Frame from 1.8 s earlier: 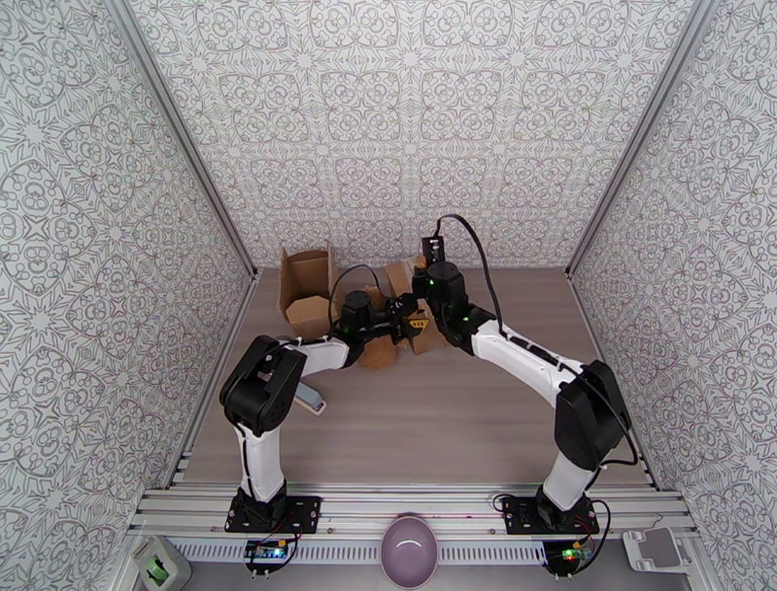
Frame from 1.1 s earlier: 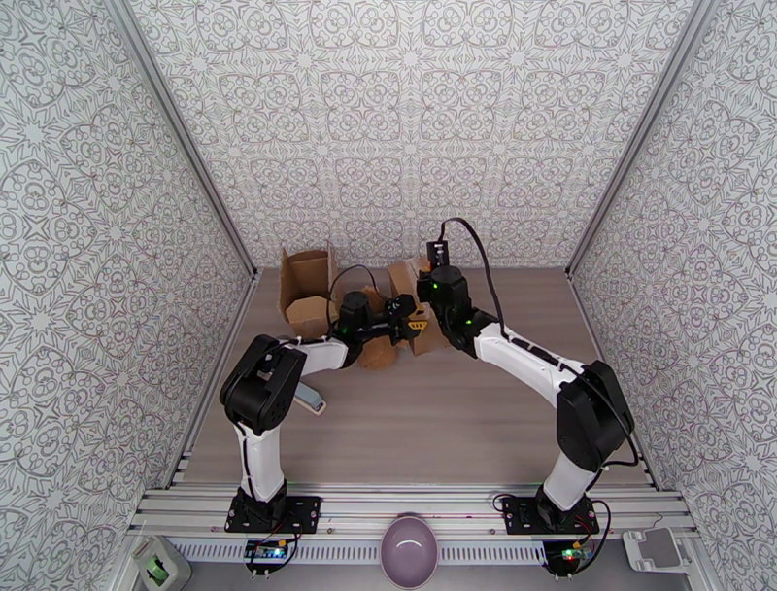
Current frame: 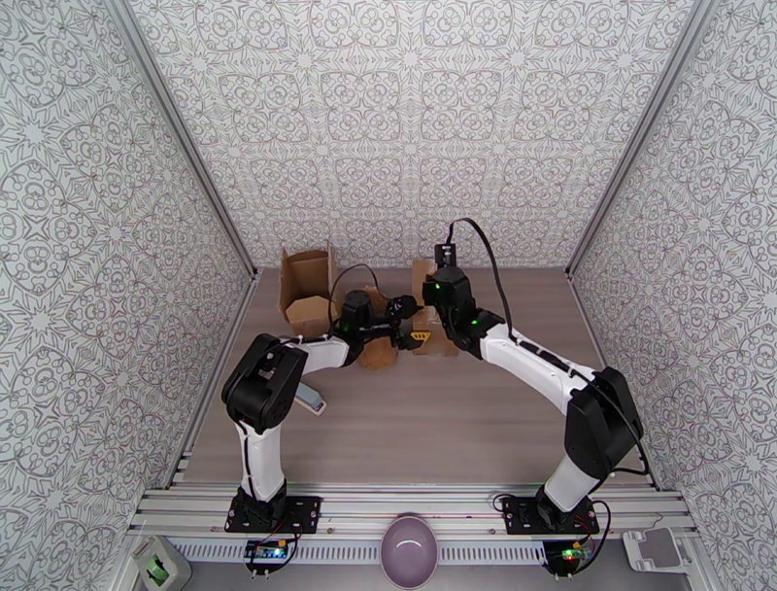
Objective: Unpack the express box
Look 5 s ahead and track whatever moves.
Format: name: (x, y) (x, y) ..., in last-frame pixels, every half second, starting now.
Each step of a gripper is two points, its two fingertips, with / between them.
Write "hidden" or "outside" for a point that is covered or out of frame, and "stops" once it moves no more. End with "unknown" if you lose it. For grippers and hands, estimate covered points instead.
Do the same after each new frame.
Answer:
taped cardboard box: (437, 306) (443, 308) (446, 308) (449, 305) (451, 306) (452, 306) (454, 307) (455, 309) (453, 303) (450, 298) (443, 289)
left gripper: (431, 334)/(421, 308) (433, 333)/(425, 303) (436, 328)/(430, 306) (442, 325)/(435, 304) (444, 323)/(436, 303) (445, 324)/(438, 303) (447, 327)/(440, 305) (449, 330)/(442, 308) (446, 322)/(438, 302) (443, 315)/(433, 295) (437, 310)/(427, 290)
right gripper: (431, 294)/(438, 294) (433, 294)/(441, 294) (435, 293)/(442, 293) (446, 293)/(453, 294) (450, 294)/(457, 295) (453, 295)/(460, 296) (456, 297)/(463, 299) (458, 299)/(465, 300) (453, 302)/(460, 303) (448, 305)/(455, 305) (453, 313)/(460, 313)

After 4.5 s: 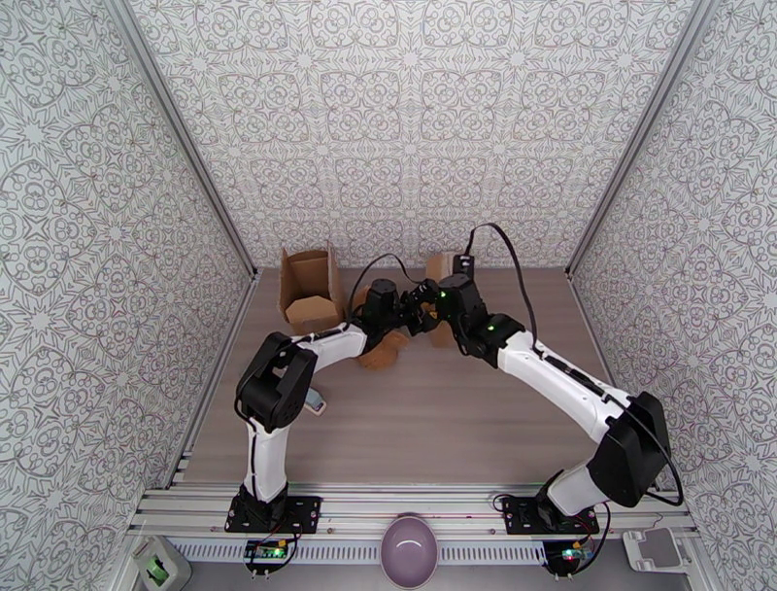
taped cardboard box: (450, 298) (443, 289) (447, 288) (452, 288) (450, 288) (452, 288) (455, 288) (457, 295) (452, 314) (443, 338) (443, 338)
red utility knife: hidden hidden hidden (496, 321) (486, 318) hidden (489, 271) (486, 267) (479, 260) (472, 253) (508, 274)
left gripper: (443, 315)/(433, 295) (437, 310)/(427, 290) (444, 307)/(431, 282) (443, 278)/(424, 253) (426, 248)/(404, 238) (423, 252)/(404, 246) (434, 266)/(417, 258) (444, 289)/(426, 276) (449, 317)/(431, 292) (455, 348)/(438, 308) (457, 352)/(451, 302)
right gripper: (448, 305)/(455, 305) (453, 313)/(460, 313) (481, 316)/(488, 317) (490, 326)/(497, 328) (480, 322)/(487, 323) (489, 299)/(496, 300) (490, 280)/(497, 281) (481, 275)/(488, 276) (474, 269)/(481, 271) (466, 259)/(474, 261) (499, 284)/(502, 282)

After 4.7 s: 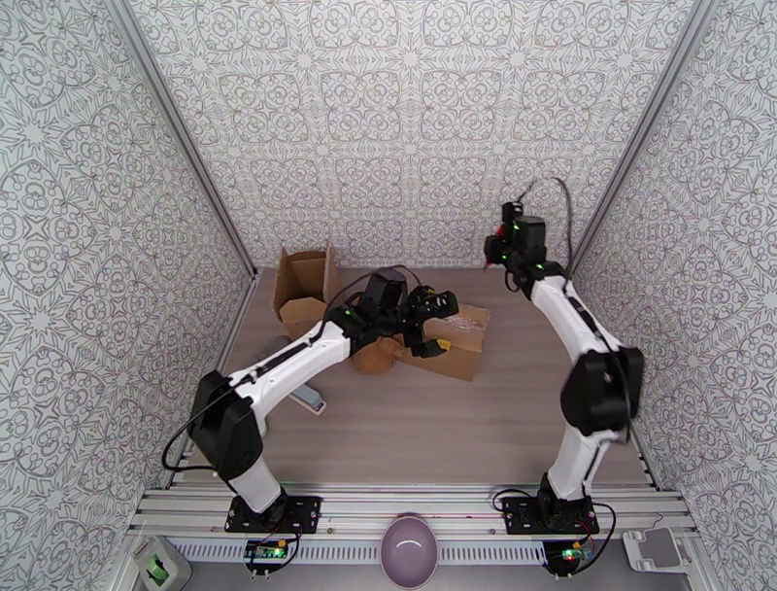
red utility knife: (497, 242) (516, 295) (529, 323) (524, 316) (520, 314) (522, 315) (519, 316) (520, 317) (522, 318) stops
left gripper: (450, 345)/(437, 295) (462, 356)/(461, 306) (470, 360)/(475, 312) (472, 358)/(476, 313) (471, 359)/(474, 317) (469, 361)/(474, 321) (469, 360)/(473, 321) (470, 358)/(472, 320) stops
right gripper: (488, 252)/(495, 254) (506, 305)/(507, 301) (518, 332)/(514, 323) (514, 324)/(512, 314) (512, 321)/(509, 312) (513, 322)/(511, 312) (512, 323)/(509, 314) (512, 323)/(511, 313) (513, 323)/(514, 313) stops

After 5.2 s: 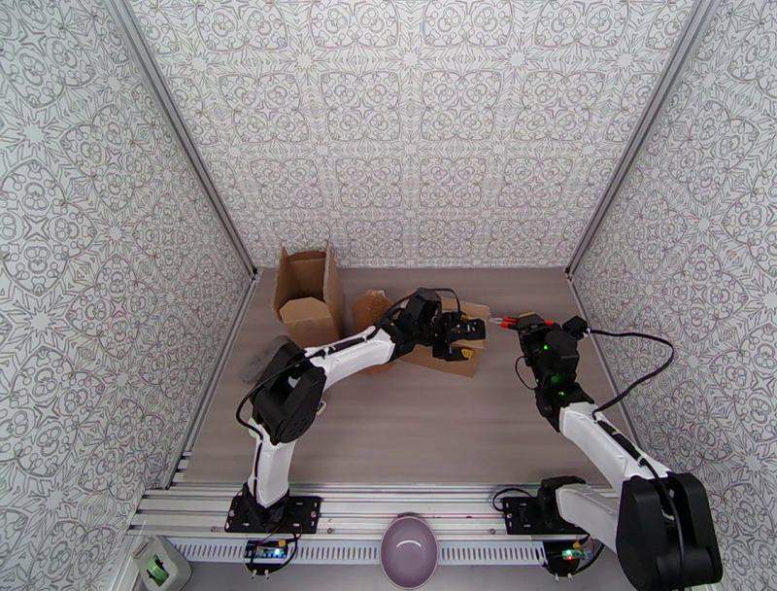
taped cardboard box: (442, 334) (443, 333) (444, 332) (444, 331) (446, 332) (447, 331) (451, 329) (448, 325) (433, 320) (424, 322) (421, 323)
red utility knife: (523, 323) (523, 323) (523, 323) (524, 324) (524, 326) (525, 327) (527, 330) (520, 321) (505, 314) (495, 317) (492, 319)
left gripper: (474, 354)/(471, 319) (475, 352)/(471, 317) (476, 350)/(471, 316) (476, 349)/(471, 316) (476, 349)/(471, 316) (476, 348)/(471, 316) (476, 348)/(471, 315) (471, 343)/(466, 309) (456, 344)/(454, 300) (459, 348)/(466, 306) (443, 349)/(454, 303)
right gripper: (516, 327)/(517, 316) (516, 327)/(517, 317) (516, 327)/(517, 317) (515, 328)/(518, 318) (516, 330)/(518, 320) (517, 331)/(519, 321) (518, 333)/(520, 323) (514, 326)/(515, 315) (500, 320)/(500, 309) (490, 322)/(489, 313) (488, 323)/(486, 314)

